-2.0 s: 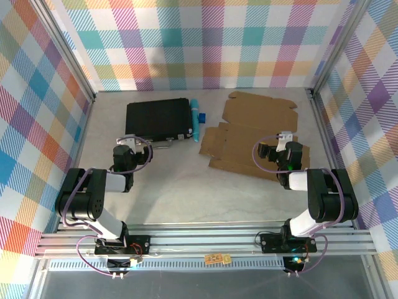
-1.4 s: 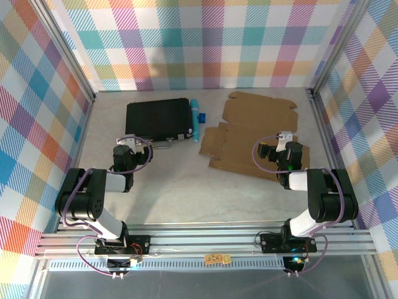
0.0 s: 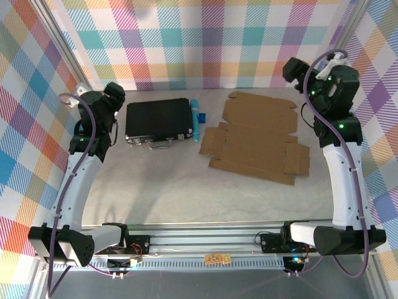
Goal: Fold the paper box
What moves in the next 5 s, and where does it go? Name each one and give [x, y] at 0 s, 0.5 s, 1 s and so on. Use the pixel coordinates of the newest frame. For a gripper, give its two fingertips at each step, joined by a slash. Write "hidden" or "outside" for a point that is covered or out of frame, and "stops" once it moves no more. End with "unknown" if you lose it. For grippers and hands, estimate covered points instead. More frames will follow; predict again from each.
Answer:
brown cardboard box blank: [256, 139] [256, 139] [256, 139] [256, 139] [257, 139] [257, 140] [257, 140] [258, 140] [259, 140] [264, 132] [263, 121]
robot's left gripper: [106, 103]/[116, 88] [202, 162]/[207, 154] [224, 170]/[228, 162] [225, 173]/[230, 162] [223, 171]/[227, 162] [227, 159]/[230, 153] [205, 147]/[210, 136] [205, 154]/[210, 144] [210, 149]/[213, 143] [214, 140]/[214, 140] [221, 124]/[221, 124]
robot's right gripper: [290, 62]/[311, 73] [254, 129]/[261, 137] [247, 147]/[252, 152] [246, 151]/[251, 155] [246, 151]/[251, 156] [245, 151]/[250, 156] [245, 151]/[250, 155] [245, 150]/[249, 154] [244, 150]/[249, 155] [252, 131]/[262, 142] [260, 142]/[260, 161]

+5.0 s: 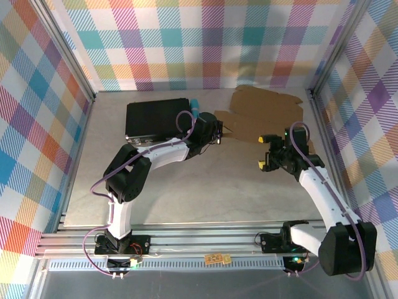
brown cardboard box blank: [263, 121] [263, 119] [261, 118] [267, 112] [280, 104] [220, 140] [216, 131] [216, 133] [217, 134] [220, 134] [229, 137]
robot's left gripper: [221, 124]/[221, 124] [221, 122]/[221, 122] [221, 122]/[221, 122] [206, 112]/[210, 98] [142, 104]/[148, 89] [137, 118]/[143, 104] [165, 113]/[170, 102] [167, 102]/[171, 90] [188, 110]/[193, 99] [193, 104]/[193, 104] [177, 119]/[182, 114]
robot's right gripper: [260, 141]/[260, 160] [260, 137]/[260, 145] [264, 140]/[264, 145] [280, 107]/[280, 107] [289, 74]/[289, 75] [220, 100]/[220, 100] [216, 94]/[216, 94] [217, 99]/[217, 99] [218, 99]/[218, 99] [220, 100]/[220, 100] [238, 98]/[238, 98]

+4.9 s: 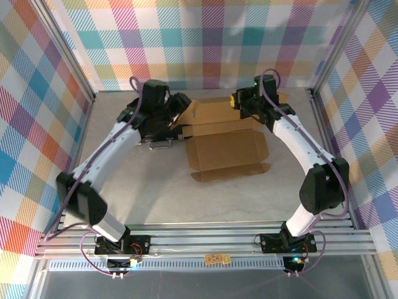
brown cardboard box blank: [228, 136] [234, 138] [232, 137] [232, 137] [235, 139] [234, 140] [240, 145] [244, 146] stops
robot's left gripper: [183, 112]/[189, 103] [169, 156]/[170, 154] [186, 139]/[187, 135] [194, 139]/[195, 135] [203, 132]/[207, 127] [195, 137]/[203, 130] [156, 121]/[162, 116] [171, 136]/[175, 133] [187, 136]/[192, 133] [183, 127]/[195, 127] [196, 139]/[199, 139]
robot's right gripper: [232, 98]/[232, 99] [243, 101]/[243, 101] [244, 99]/[244, 100] [245, 97]/[245, 98] [244, 100]/[244, 101] [243, 103]/[243, 103] [244, 106]/[244, 107] [243, 107]/[243, 108] [241, 113]/[241, 113] stops

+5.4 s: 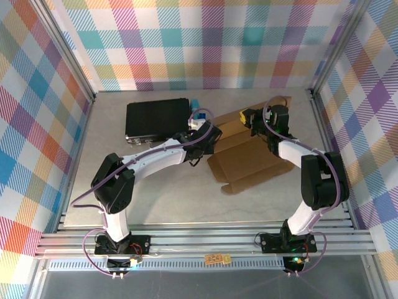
brown cardboard box blank: [244, 145] [246, 147] [247, 152] [246, 151] [250, 150] [254, 149] [254, 148] [253, 148] [253, 148] [250, 151] [250, 152]
robot's left gripper: [201, 144]/[201, 143] [203, 141]/[203, 141] [199, 140]/[210, 135] [177, 135]/[182, 134] [196, 144]/[201, 145] [202, 147]/[209, 149] [207, 146]/[215, 149] [207, 145]/[215, 148] [209, 145]/[217, 148] [206, 146]/[215, 149] [207, 148]/[211, 149]
robot's right gripper: [240, 113]/[240, 113] [239, 115]/[239, 116] [240, 117]/[240, 117] [239, 115]/[239, 116] [237, 113]/[237, 114] [234, 115]/[234, 115] [234, 113]/[234, 114] [234, 114]/[234, 114] [234, 115]/[234, 116] [237, 124]/[237, 124] [238, 124]/[238, 124]

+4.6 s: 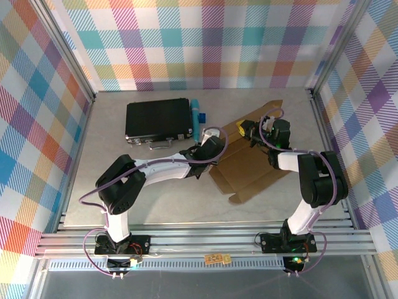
brown cardboard box blank: [250, 152] [251, 152] [248, 153] [238, 151] [225, 147] [219, 153] [216, 160] [219, 160] [221, 158] [222, 156] [224, 142]
robot's left gripper: [206, 147]/[215, 149] [207, 148]/[209, 148] [205, 142]/[206, 142] [200, 142]/[201, 143] [184, 143]/[184, 143] [176, 142]/[177, 142] [177, 138]/[178, 138] [181, 138]/[182, 138] [183, 136]/[184, 137] [181, 135]/[182, 135] [180, 127]/[181, 127]
robot's right gripper: [237, 124]/[237, 124] [238, 124]/[238, 124] [241, 124]/[241, 124] [237, 125]/[237, 126] [251, 114]/[254, 129] [252, 100]/[258, 109] [248, 111]/[256, 120] [250, 120]/[260, 128] [246, 121]/[255, 128] [250, 117]/[250, 117] [264, 97]/[268, 105]

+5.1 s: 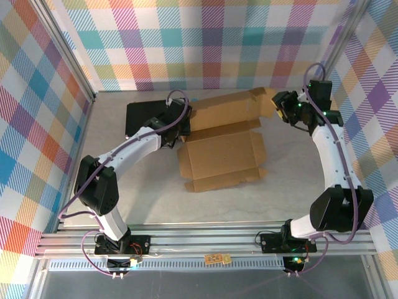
brown cardboard box blank: [224, 139] [223, 130] [221, 135] [221, 134] [219, 133] [214, 136] [216, 136] [218, 134] stops
robot's left gripper: [179, 124]/[180, 124] [174, 118]/[174, 118] [174, 123]/[175, 123] [174, 122]/[175, 122] [171, 119]/[171, 119] [165, 120]/[166, 120] [171, 121]/[172, 121] [171, 118]/[172, 118] stops
robot's right gripper: [271, 100]/[276, 109] [260, 117]/[266, 125] [255, 115]/[259, 119] [253, 117]/[254, 118] [241, 114]/[241, 114] [230, 124]/[230, 124] [224, 101]/[239, 96] [264, 101]/[279, 101] [261, 103]/[274, 100] [263, 102]/[264, 102] [258, 103]/[258, 103]

